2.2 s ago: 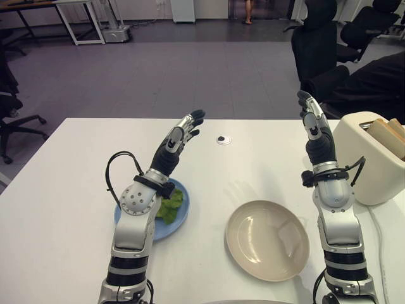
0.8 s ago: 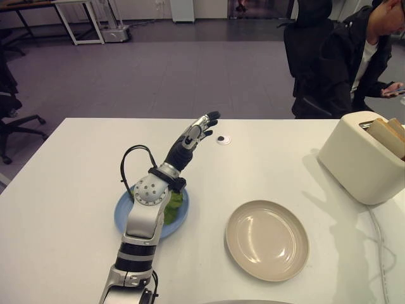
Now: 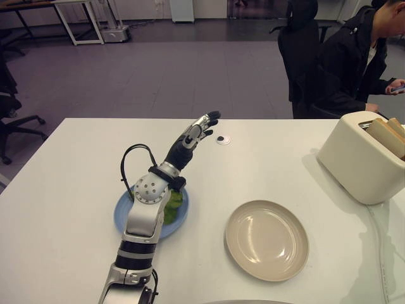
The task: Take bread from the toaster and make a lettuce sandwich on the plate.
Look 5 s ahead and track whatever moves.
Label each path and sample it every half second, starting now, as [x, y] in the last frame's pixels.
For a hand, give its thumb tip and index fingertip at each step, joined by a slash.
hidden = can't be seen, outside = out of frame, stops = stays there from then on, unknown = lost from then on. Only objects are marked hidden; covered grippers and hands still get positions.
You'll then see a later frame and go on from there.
white bread slice: [386, 142] [387, 142] [386, 116] [341, 117] [272, 196] [265, 235] [265, 253] stops
beige plate: [267, 241] [267, 241] [267, 241] [267, 241] [267, 241] [267, 247] [266, 256] stops
left robot hand: [197, 127]/[220, 114] [197, 125]/[218, 113] [196, 124]/[217, 111] [196, 123]/[217, 110] [197, 123]/[217, 110] [197, 123]/[217, 110] [197, 143]/[211, 122] [171, 185]/[182, 149] [153, 208]/[173, 174] [161, 226]/[185, 194] [161, 226]/[181, 195]
right robot hand: outside outside outside outside [281, 178]/[274, 163] [273, 206]/[266, 195] [284, 191]/[275, 187] [297, 166]/[287, 162] [296, 167]/[286, 162] [295, 168]/[285, 164] [293, 171]/[282, 167]

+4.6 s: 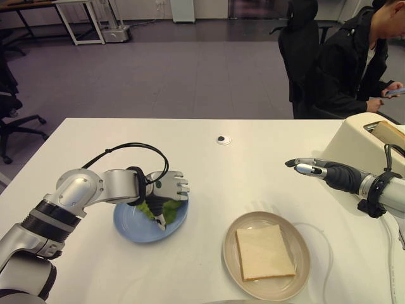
green lettuce leaf: [158, 204] [157, 204] [157, 205] [159, 210] [162, 204] [195, 207] [239, 229] [265, 243] [279, 244] [284, 238] [268, 255]
blue plate: [151, 210] [150, 211] [150, 212] [152, 215] [156, 217] stops
left robot hand: [163, 229]/[188, 198] [161, 226]/[180, 195] [161, 221]/[174, 192] [172, 215]/[181, 196] [177, 206]/[187, 195] [211, 205]/[226, 192] [256, 227]/[281, 212] [278, 245]/[307, 228] [289, 246]/[318, 227] [294, 240]/[324, 221] [276, 265]/[300, 245]
right robot hand: [295, 168]/[285, 164] [292, 171]/[282, 167] [289, 174]/[278, 170] [284, 175]/[273, 171] [283, 172]/[273, 167] [290, 164]/[280, 160] [300, 160]/[291, 156] [304, 161]/[294, 157] [302, 162]/[292, 159] stops

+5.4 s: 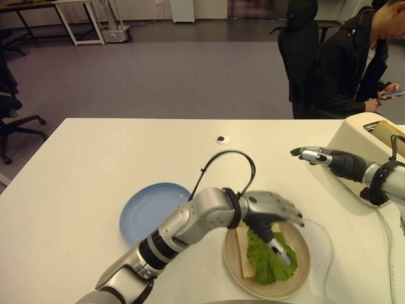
white bread slice: [392, 141] [393, 142] [393, 141] [378, 140] [353, 139] [328, 138] [297, 185] [275, 238] [271, 252] [269, 250] [268, 248]
left robot hand: [290, 264]/[304, 225] [242, 141]/[253, 125] [209, 114]/[220, 106] [210, 115]/[220, 107] [210, 117]/[220, 107] [211, 118]/[220, 108] [211, 119]/[220, 108] [212, 118]/[221, 108] [213, 118]/[221, 108] [216, 119]/[225, 106] [221, 183]/[230, 174]
right robot hand: [301, 155]/[290, 152] [355, 120]/[362, 103] [372, 132]/[388, 112] [362, 137]/[371, 120] [342, 131]/[343, 114] [321, 125]/[314, 108] [289, 166]/[276, 150] [265, 216]/[249, 202] [261, 232]/[247, 218] [258, 221]/[243, 209] [292, 221]/[279, 214]

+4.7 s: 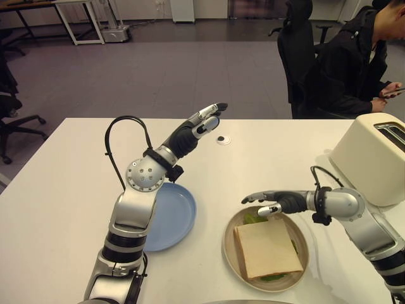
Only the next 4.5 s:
white bread slice: [263, 251] [263, 251] [263, 251] [263, 246] [261, 233] [258, 207] [255, 183] [254, 169] stops
white bread slice: [268, 248] [268, 248] [268, 248] [267, 243] [264, 231] [261, 204] [257, 180] [255, 165] stops
green lettuce leaf: [268, 248] [268, 248] [268, 248] [268, 244] [266, 232] [263, 206] [259, 184] [258, 170] stops
beige plate: [266, 249] [266, 249] [266, 249] [265, 244] [264, 232] [260, 206] [256, 183] [254, 169] stops
left robot hand: [218, 119]/[227, 105] [223, 226]/[232, 220] [208, 274]/[218, 270] [204, 298]/[214, 294] [217, 283]/[226, 279] [230, 250]/[238, 244] [238, 214]/[244, 210] [233, 182]/[240, 179] [207, 155]/[219, 151] [181, 128]/[199, 123]
right robot hand: [258, 212]/[242, 202] [314, 226]/[303, 222] [321, 274]/[310, 272] [320, 299]/[310, 298] [310, 290]/[300, 285] [293, 258]/[285, 250] [289, 212]/[284, 206] [293, 173]/[286, 167] [308, 144]/[295, 136] [322, 115]/[304, 104]

